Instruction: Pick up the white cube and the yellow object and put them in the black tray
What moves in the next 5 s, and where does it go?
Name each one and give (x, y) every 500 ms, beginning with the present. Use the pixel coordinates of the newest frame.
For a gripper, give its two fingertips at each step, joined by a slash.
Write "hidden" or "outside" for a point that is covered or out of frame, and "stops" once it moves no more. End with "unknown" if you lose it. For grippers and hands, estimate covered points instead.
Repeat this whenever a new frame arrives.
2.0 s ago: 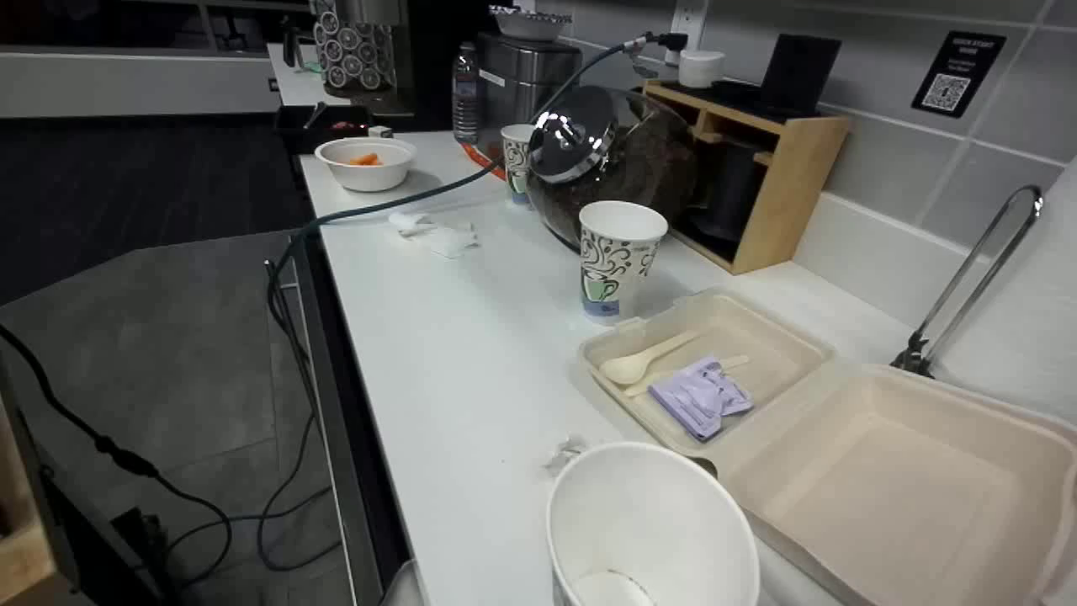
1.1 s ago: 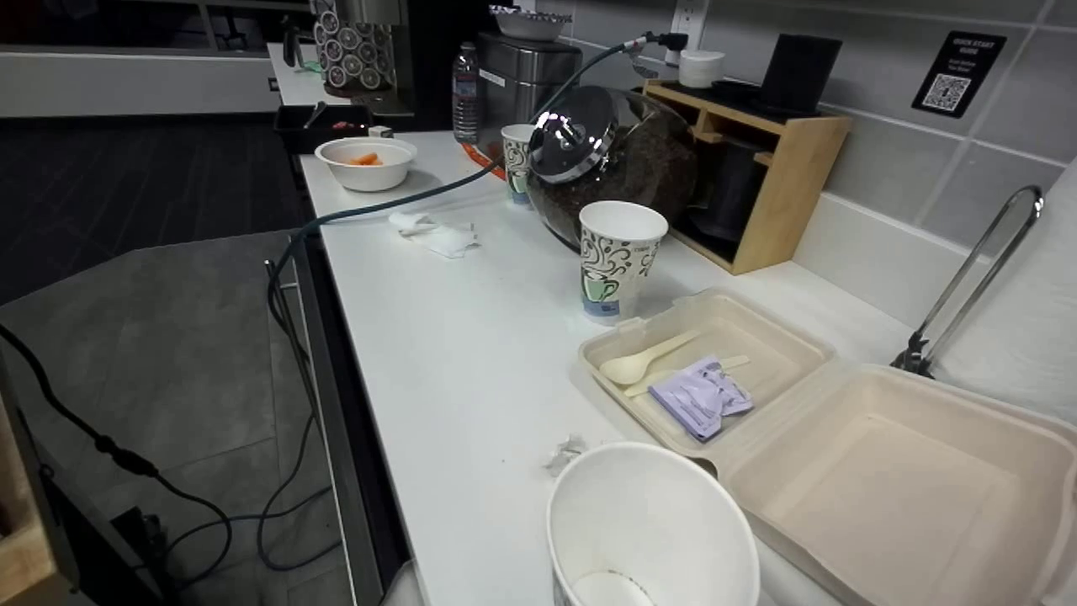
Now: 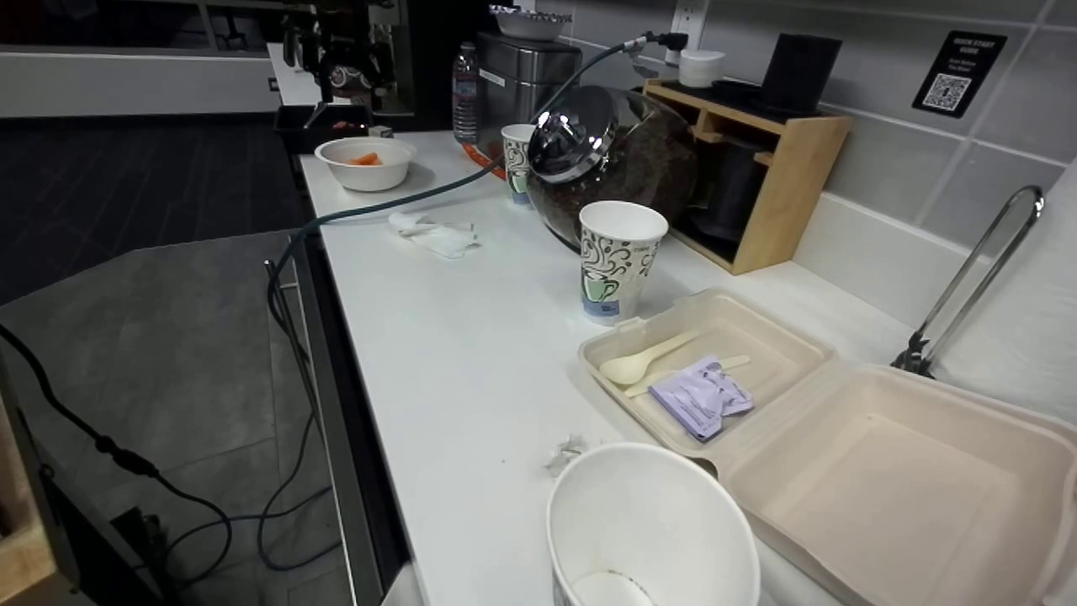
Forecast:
white cube: (380, 135) (380, 135) (380, 135) (380, 135) (380, 135) (380, 135) (363, 117) (338, 90) (339, 106) (345, 128) (345, 128)
gripper: (377, 110)/(331, 103) (386, 106)/(340, 100) (404, 126)/(360, 121) (408, 141)/(367, 136) (407, 155)/(371, 148) (400, 160)/(381, 156) (396, 147)/(382, 144) (362, 91)/(346, 92) (341, 101)/(324, 100) (359, 91)/(322, 88) (354, 67)/(308, 56)

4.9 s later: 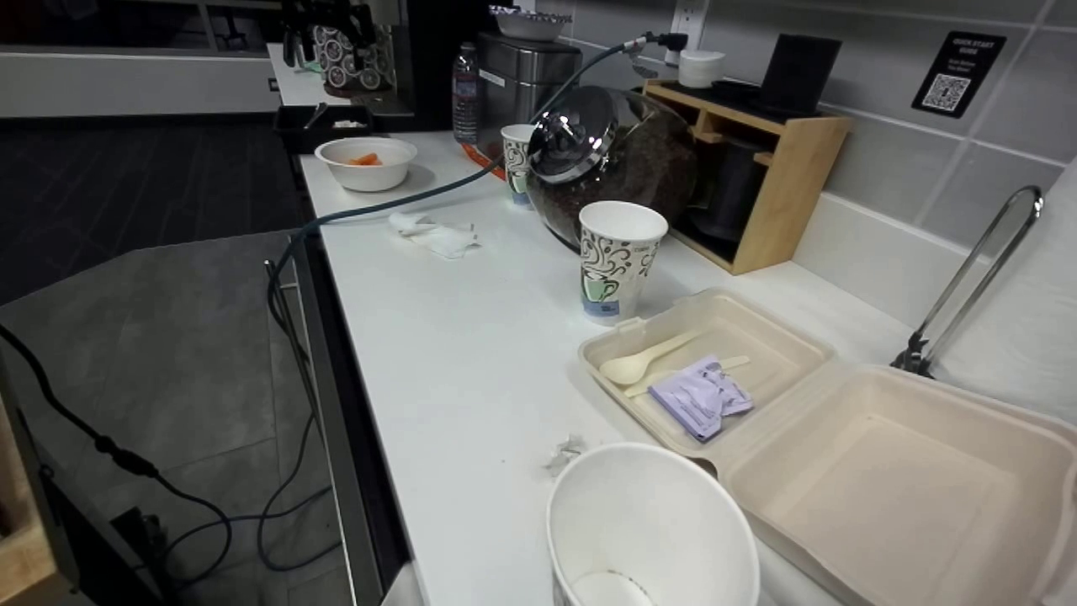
gripper: (359, 69)/(314, 61) (317, 79)/(275, 65) (302, 125)/(277, 107) (313, 155)/(289, 138) (331, 153)/(299, 139) (344, 160)/(311, 148) (355, 158)/(322, 146) (350, 150)/(317, 138) (361, 158)/(331, 147) (361, 160)/(338, 152) (355, 157)/(343, 152)

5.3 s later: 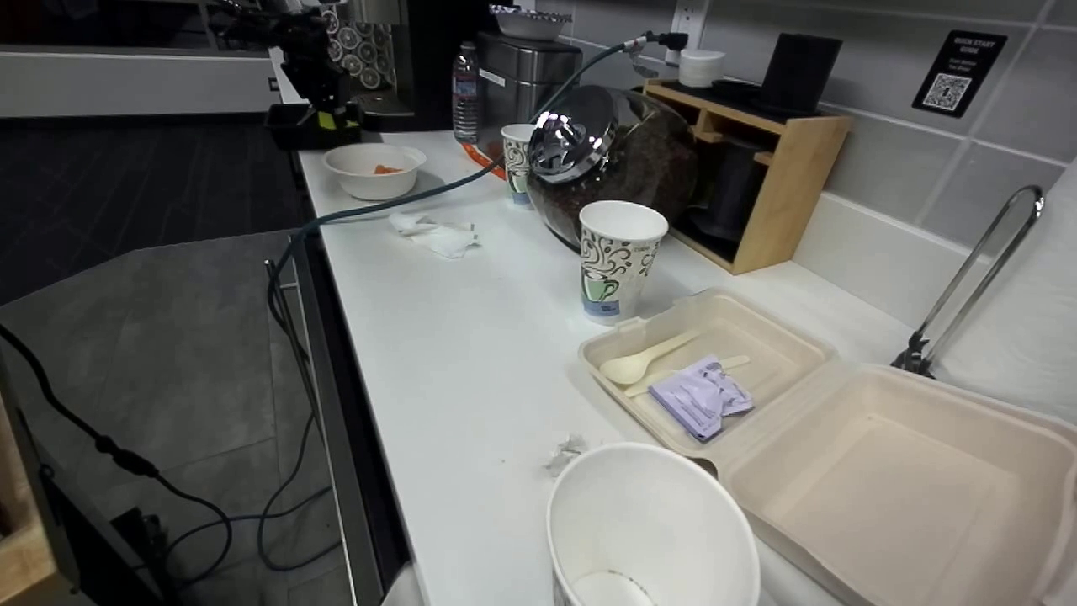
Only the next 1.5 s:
gripper: (343, 128)/(331, 125) (322, 91)/(308, 91) (328, 108)/(310, 105) (327, 104)/(282, 94)

